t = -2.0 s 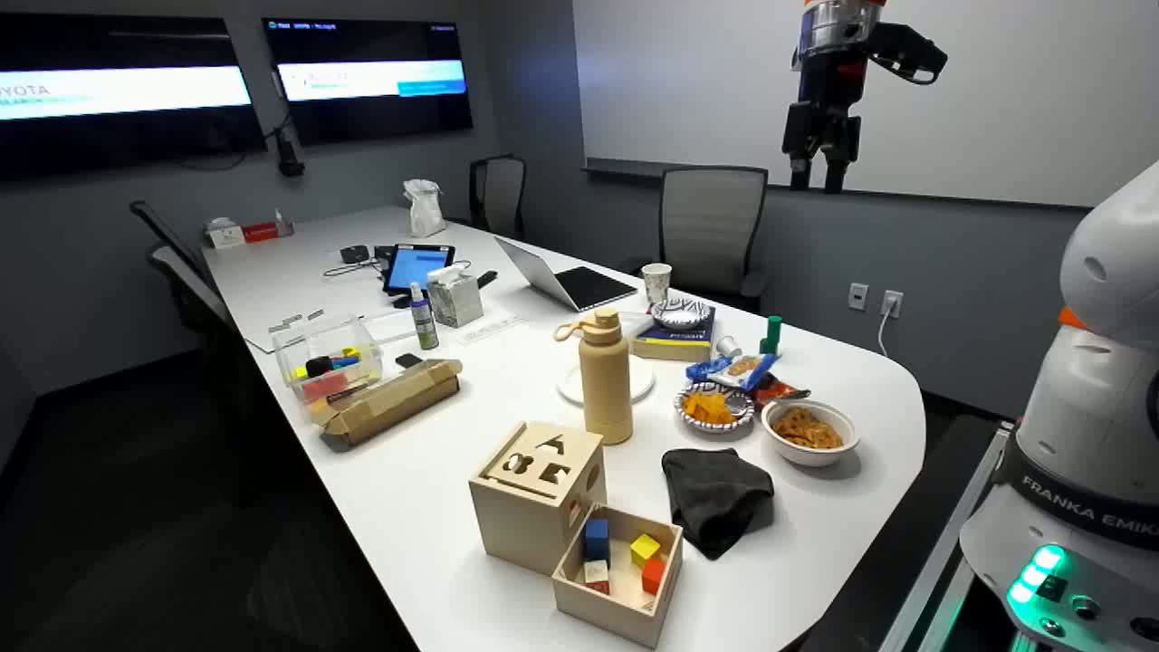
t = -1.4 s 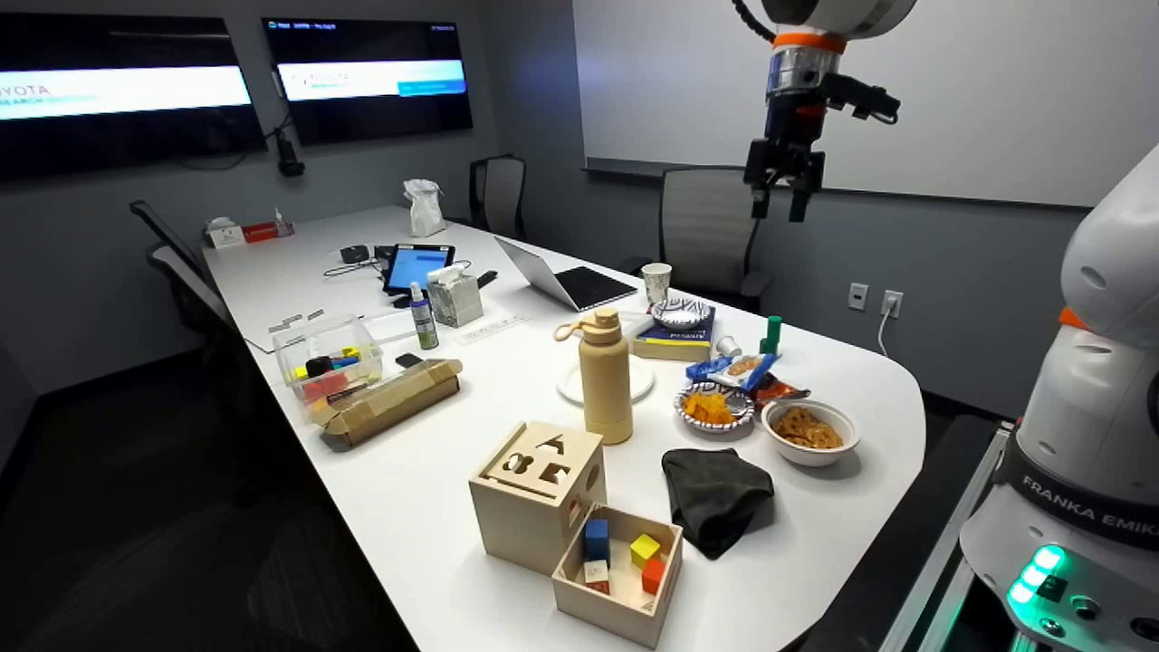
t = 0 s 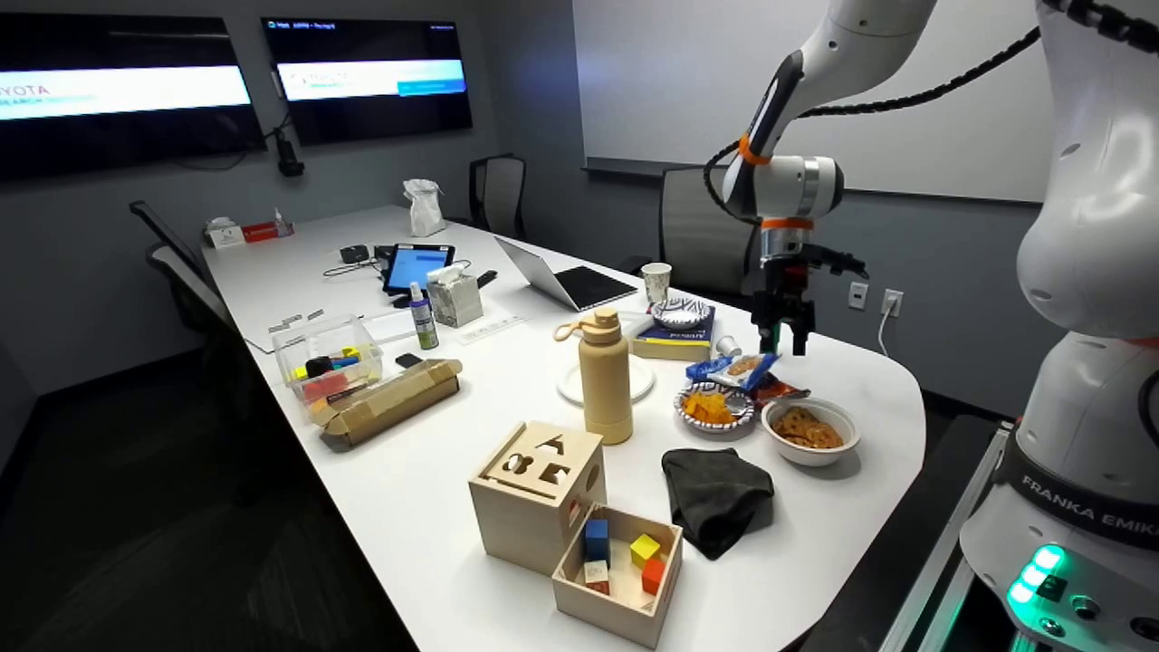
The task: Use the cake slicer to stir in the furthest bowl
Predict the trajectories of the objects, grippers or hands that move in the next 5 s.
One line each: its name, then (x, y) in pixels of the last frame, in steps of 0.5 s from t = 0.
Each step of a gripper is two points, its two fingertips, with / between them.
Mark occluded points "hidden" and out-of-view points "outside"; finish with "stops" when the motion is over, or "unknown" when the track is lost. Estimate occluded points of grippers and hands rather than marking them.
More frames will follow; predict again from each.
cake slicer: (764, 398) (764, 398) (764, 398) (764, 398) (764, 398) (760, 393) (756, 387) (752, 382) (748, 377) stops
gripper: (800, 355)/(771, 352) (804, 380)/(777, 373) (807, 396)/(781, 386) (797, 402)/(772, 391) (792, 404)/(783, 399) (790, 399)/(789, 398) (788, 387)/(787, 386) (797, 368)/(796, 368) (784, 364)/(782, 364) (770, 361)/(769, 361) (778, 356)/(776, 355)

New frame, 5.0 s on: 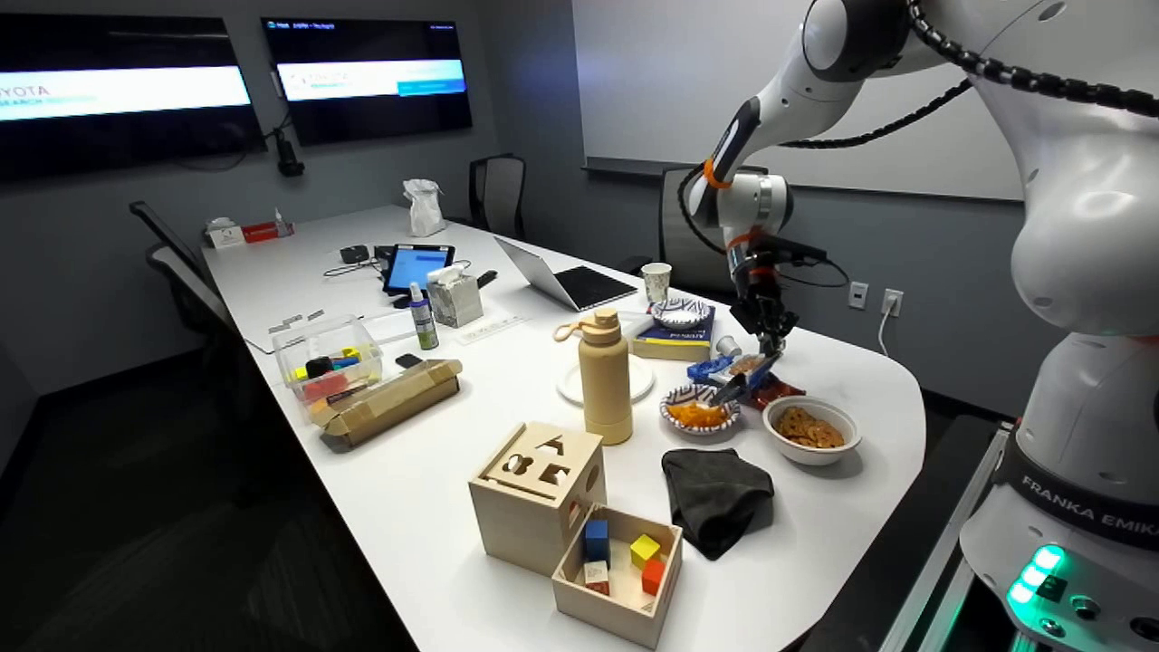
orange triangular chip: (692, 417) (693, 418) (695, 428) (697, 444) stops
gripper: (778, 356)/(776, 355) (769, 352)/(767, 352) (760, 356)/(758, 356) (755, 351)/(753, 351) (764, 345)/(762, 346) (769, 347)/(767, 347) (752, 348)/(751, 348) (763, 336)/(761, 337) (771, 334)/(769, 334) (763, 345)/(762, 345) (750, 348)/(749, 348)

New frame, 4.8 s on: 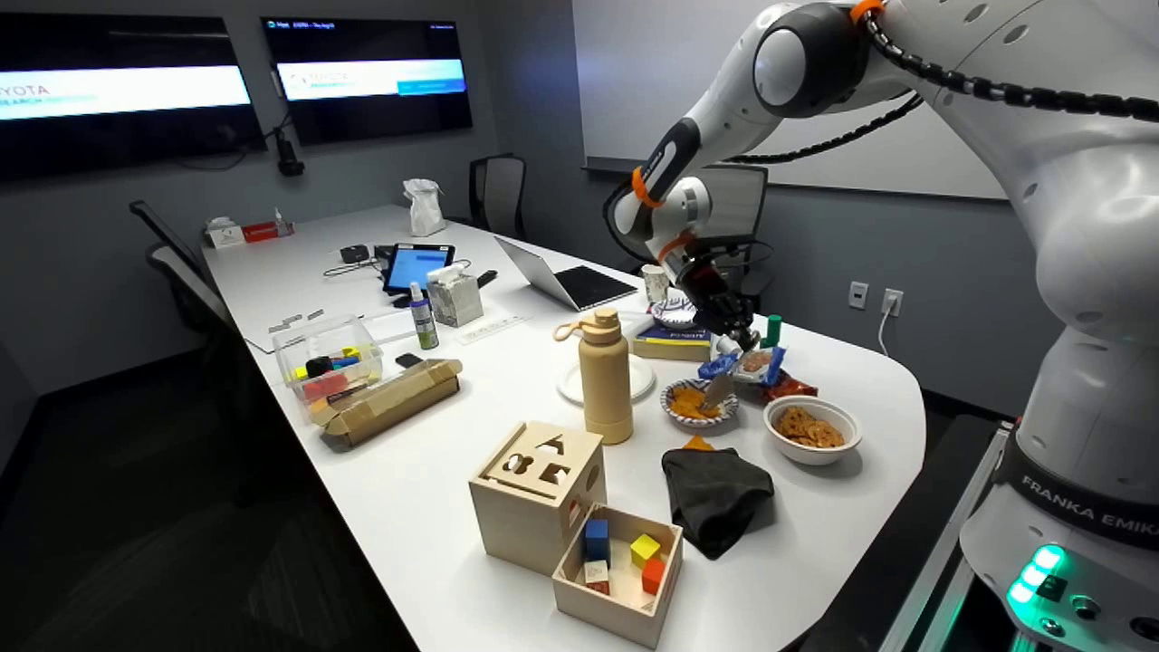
cake slicer: (730, 375) (730, 366) (729, 368) (728, 370) (730, 371) (739, 369) (747, 367) (748, 368) (739, 373) (726, 378) (705, 383)
patterned paper bowl with orange chips: (699, 404) (694, 394) (702, 400) (712, 407) (720, 412) (725, 410) (731, 407) (732, 407) (728, 409) (718, 413) (694, 417)
gripper: (755, 347)/(753, 348) (752, 343)/(751, 344) (765, 341)/(764, 341) (756, 350)/(755, 350) (755, 344)/(753, 345) (772, 332)/(771, 333) (777, 327)/(776, 328) (774, 333)/(773, 334) (770, 340)/(769, 340) (751, 351)/(750, 351) (736, 354)/(735, 354)

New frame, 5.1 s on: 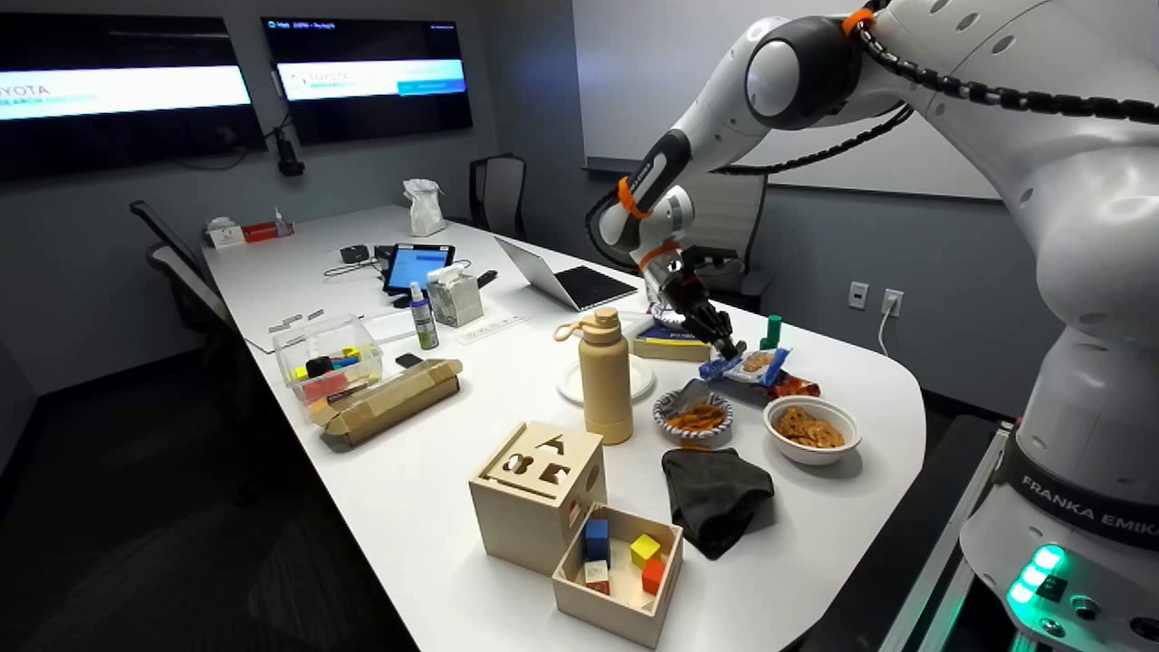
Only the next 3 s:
cake slicer: (703, 384) (707, 386) (713, 388) (721, 388) (730, 389) (737, 396) (742, 403)
gripper: (736, 356)/(736, 356) (749, 365)/(748, 365) (750, 370)/(749, 370) (748, 381)/(747, 381) (769, 389)/(768, 389) (775, 405)/(774, 405) (784, 415)/(777, 414)

